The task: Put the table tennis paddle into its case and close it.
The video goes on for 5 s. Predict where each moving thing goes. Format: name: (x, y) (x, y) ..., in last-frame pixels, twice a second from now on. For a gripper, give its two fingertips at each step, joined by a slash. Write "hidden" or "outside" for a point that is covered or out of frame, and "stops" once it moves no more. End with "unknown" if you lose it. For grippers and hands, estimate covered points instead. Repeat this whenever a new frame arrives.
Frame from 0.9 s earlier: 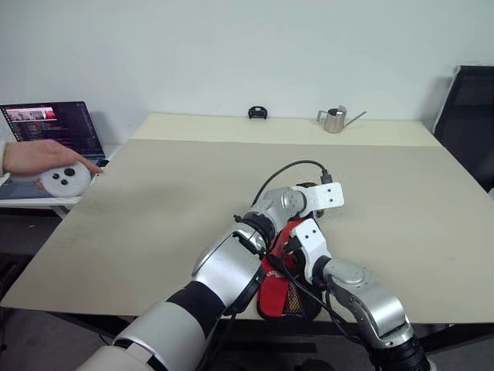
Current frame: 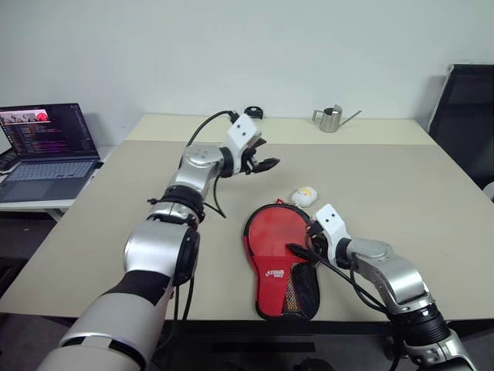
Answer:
red and black paddle case: (283, 259) (285, 258) (285, 258) (284, 258) (283, 258) (283, 258) (283, 258) (284, 258) (289, 260) (295, 266) (297, 272)
white and yellow plush keychain: (304, 196) (307, 195) (307, 195) (304, 194) (301, 192) (302, 191) (309, 190) (330, 196) (358, 234) (358, 297) (357, 311)
left gripper: (280, 160)/(266, 141) (276, 226)/(267, 204) (281, 239)/(272, 217) (284, 243)/(275, 221) (284, 243)/(276, 221) (287, 240)/(278, 218) (289, 238)/(282, 216) (289, 242)/(283, 219) (293, 245)/(287, 222) (296, 252)/(292, 229) (296, 254)/(292, 230)
right gripper: (286, 245)/(302, 235) (300, 243)/(319, 225) (314, 209)/(335, 195) (302, 192)/(321, 182) (293, 191)/(308, 180) (290, 194)/(304, 180) (300, 192)/(311, 182) (321, 198)/(332, 187) (351, 240)/(366, 226) (351, 307)/(371, 294) (349, 324)/(371, 309)

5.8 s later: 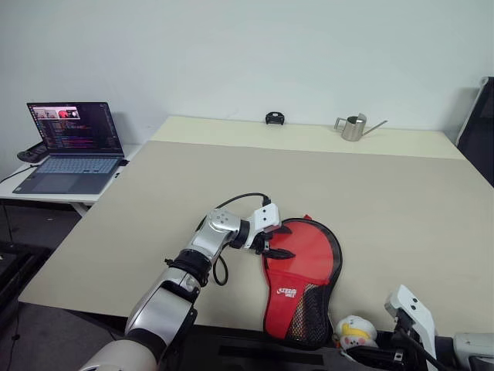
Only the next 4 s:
red and black paddle case: (302, 281) (300, 280) (297, 278) (297, 277) (295, 276) (287, 272) (285, 259) stops
white and yellow plush keychain: (356, 333) (343, 339) (330, 344) (313, 349) (315, 346) (310, 342) (314, 334) stops
left gripper: (296, 256)/(292, 233) (294, 252)/(290, 229) (291, 248)/(288, 225) (262, 236)/(255, 215) (262, 236)/(255, 215) (260, 237)/(252, 216) (260, 238)/(252, 216) (263, 239)/(255, 217) (266, 240)/(257, 218)
right gripper: (345, 351)/(370, 333) (330, 299)/(351, 279) (310, 232)/(329, 218) (301, 218)/(318, 206) (304, 218)/(311, 212) (298, 214)/(304, 209) (294, 204)/(300, 201) (291, 205)/(297, 202) (286, 206)/(295, 202)

